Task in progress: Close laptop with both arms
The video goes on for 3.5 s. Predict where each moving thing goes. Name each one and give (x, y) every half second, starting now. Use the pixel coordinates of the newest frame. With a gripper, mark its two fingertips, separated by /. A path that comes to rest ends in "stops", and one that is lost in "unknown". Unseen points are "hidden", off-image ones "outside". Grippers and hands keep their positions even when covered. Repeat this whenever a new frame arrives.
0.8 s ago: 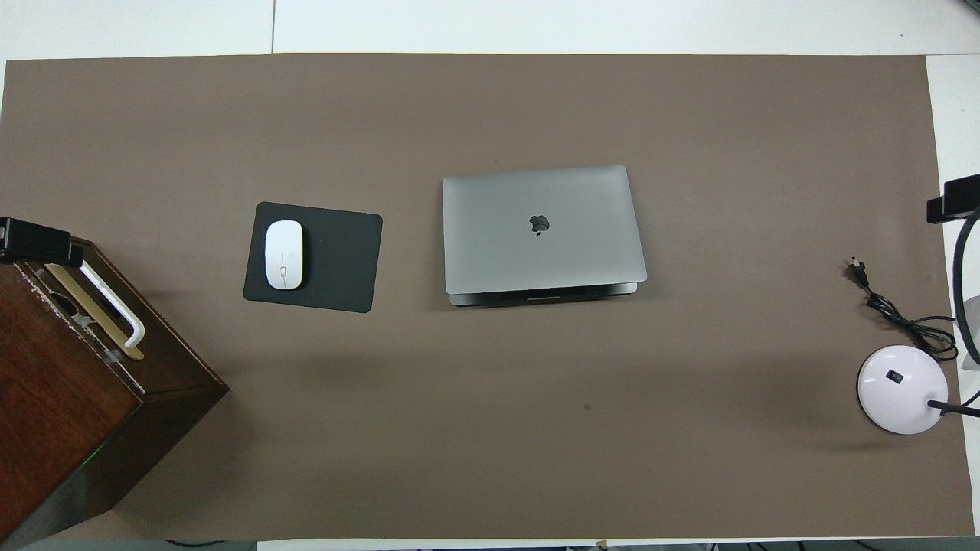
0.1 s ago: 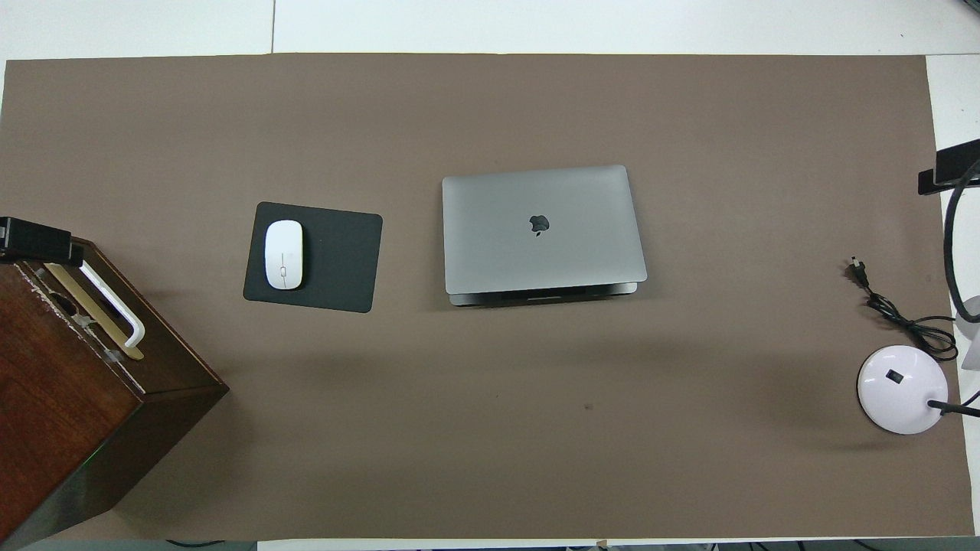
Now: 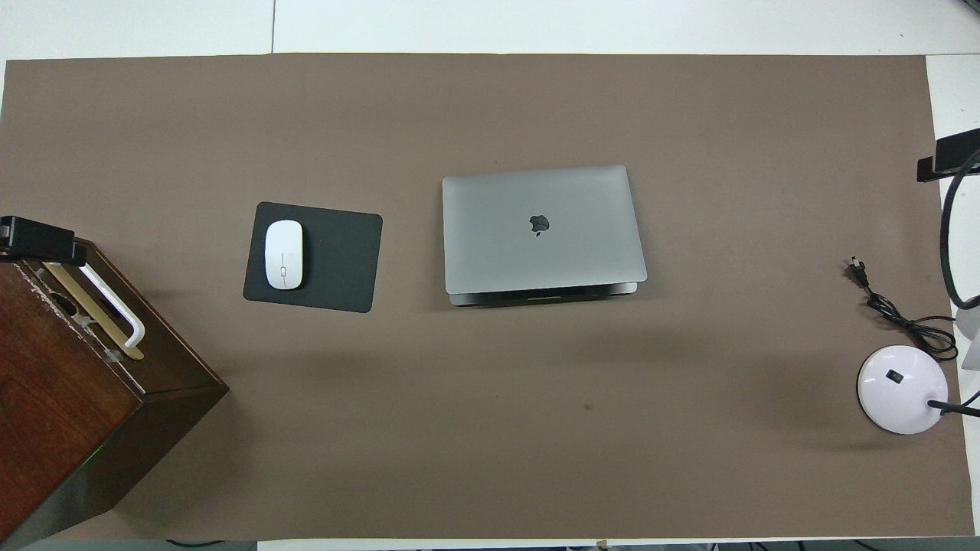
robot's right gripper: outside/(926, 171) outside/(914, 167) outside/(918, 170) outside/(908, 171) outside/(901, 171) outside/(895, 173) (971, 201)/(886, 204) (968, 194)/(883, 198)

